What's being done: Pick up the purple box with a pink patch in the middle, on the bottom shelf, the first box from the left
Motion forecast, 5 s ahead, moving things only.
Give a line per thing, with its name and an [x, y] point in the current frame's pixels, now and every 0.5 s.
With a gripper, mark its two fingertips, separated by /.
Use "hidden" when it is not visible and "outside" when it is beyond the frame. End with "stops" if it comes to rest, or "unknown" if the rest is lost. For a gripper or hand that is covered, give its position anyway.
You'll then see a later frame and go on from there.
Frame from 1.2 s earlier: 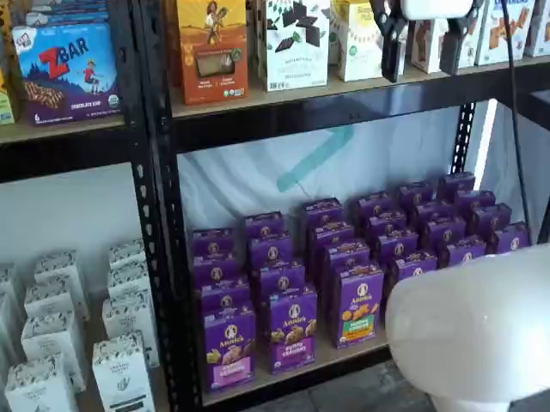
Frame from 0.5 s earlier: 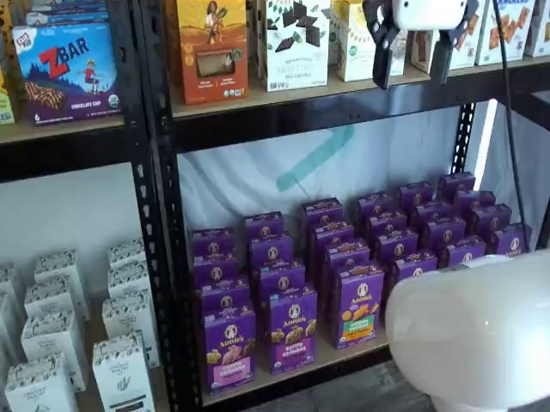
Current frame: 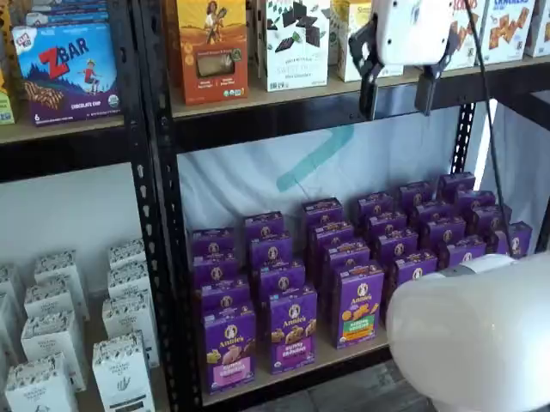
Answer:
white gripper with black fingers: [368, 119]/[424, 115] [352, 166]/[405, 160] [337, 213]/[387, 206] [326, 247]/[373, 239] [314, 281]/[360, 273] [304, 309]/[349, 300] [295, 327]/[340, 318] [286, 346]/[331, 336] [276, 358]/[320, 349] [266, 359]/[308, 349] [259, 351]/[299, 342]

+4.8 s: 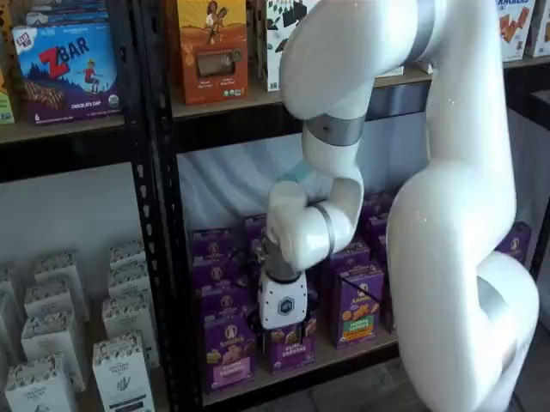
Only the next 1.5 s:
white gripper with black fingers: [261, 354]/[302, 344] [256, 348]/[295, 338] [251, 340]/[288, 330] [247, 335]/[284, 325]

